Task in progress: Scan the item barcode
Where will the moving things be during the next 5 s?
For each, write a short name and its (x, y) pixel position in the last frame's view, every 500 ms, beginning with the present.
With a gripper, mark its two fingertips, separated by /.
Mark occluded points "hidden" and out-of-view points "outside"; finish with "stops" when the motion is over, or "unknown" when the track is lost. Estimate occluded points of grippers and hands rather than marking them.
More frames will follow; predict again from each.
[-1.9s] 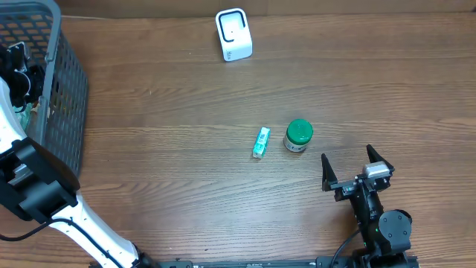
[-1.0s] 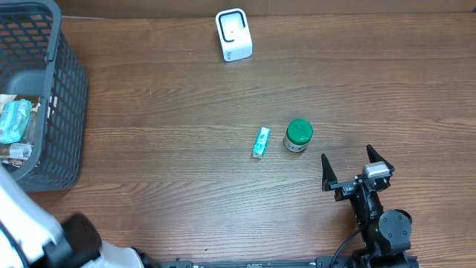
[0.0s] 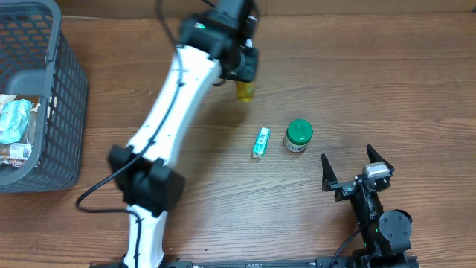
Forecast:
small bottle of yellow liquid: (246, 79) (275, 87) (280, 93) stops
robot's left gripper: (238, 71)/(250, 72) (273, 84)/(285, 86) (275, 90)/(287, 92) (262, 82)/(297, 87) (170, 19)/(217, 14) (18, 62)/(65, 36) (6, 67)/(52, 40) stops

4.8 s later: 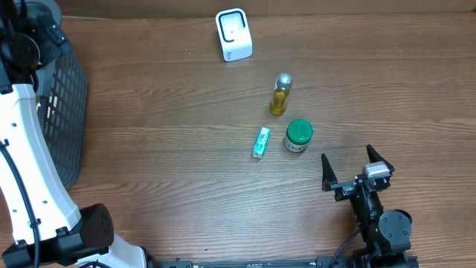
teal soft packet: hidden hidden (14, 121) (14, 121) (14, 121) (14, 121) (22, 121) (3, 93) hidden (162, 51) (192, 89)
brown and beige snack bag: hidden hidden (15, 130) (15, 130) (15, 130) (15, 130) (15, 130) (13, 103) (9, 40) (144, 66) (195, 102)
robot's left gripper: (6, 67)/(52, 40) outside/(45, 23) outside outside/(12, 99) outside/(35, 115) (6, 130)/(44, 123) (25, 136)/(47, 132) outside/(16, 99) outside (145, 56)/(163, 55) (190, 100)/(204, 101)

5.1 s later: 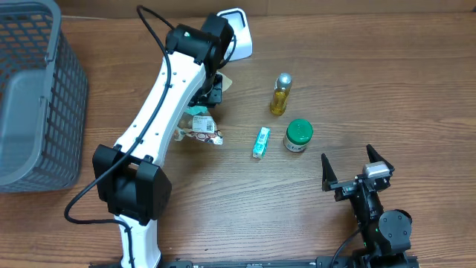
teal soft packet: (199, 99) (181, 119) (169, 135) (163, 136) (159, 133) (161, 119) (162, 130) stops
brown and beige snack bag: (201, 109) (183, 127) (170, 140) (166, 143) (165, 141) (165, 125) (165, 136) (164, 143) stops
robot's left gripper: (188, 102)/(202, 103) (171, 122)/(182, 121) (158, 139)/(173, 139) (141, 111)/(177, 110) (151, 133)/(176, 131) (157, 126)/(168, 125) (159, 122)/(169, 121) (151, 136)/(176, 135) (158, 130)/(171, 130) (164, 115)/(175, 113) (144, 130)/(179, 124)

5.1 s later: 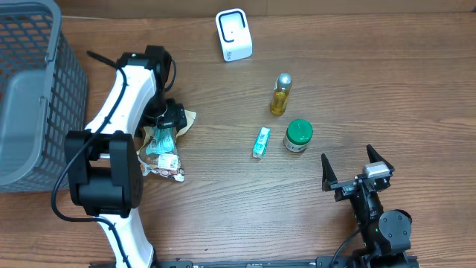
teal soft packet: (162, 132) (160, 137) (157, 131) (163, 134) (166, 130) (199, 130) (236, 142) stops
robot's left gripper: (142, 136)/(177, 130) (155, 133)/(168, 130) (155, 120)/(162, 118) (161, 128)/(170, 127) (167, 129)/(172, 127) (202, 122)/(206, 122) (202, 127)/(229, 127) (160, 117)/(185, 112) (81, 99)/(121, 79) stops

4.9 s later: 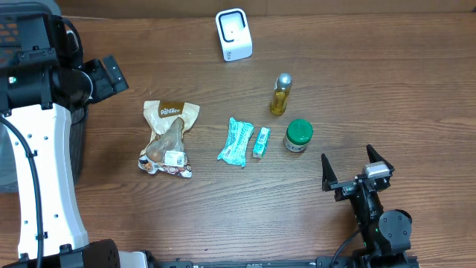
robot's right gripper: (324, 156)/(364, 147) (324, 156)/(364, 147) (318, 159)/(355, 147) (318, 160)/(355, 147) (315, 164)/(351, 153) stops

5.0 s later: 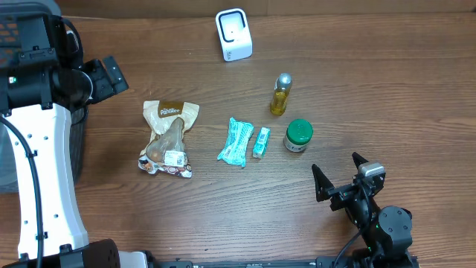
robot's right gripper: (315, 167)/(349, 156) (315, 167)/(349, 156) (315, 166)/(350, 155) (345, 159)/(390, 143) (334, 107)/(379, 99) (301, 110)/(337, 115) (306, 113)/(341, 129) (298, 118)/(331, 133) (271, 67)/(309, 75) (263, 75)/(299, 79) (263, 80)/(298, 83)

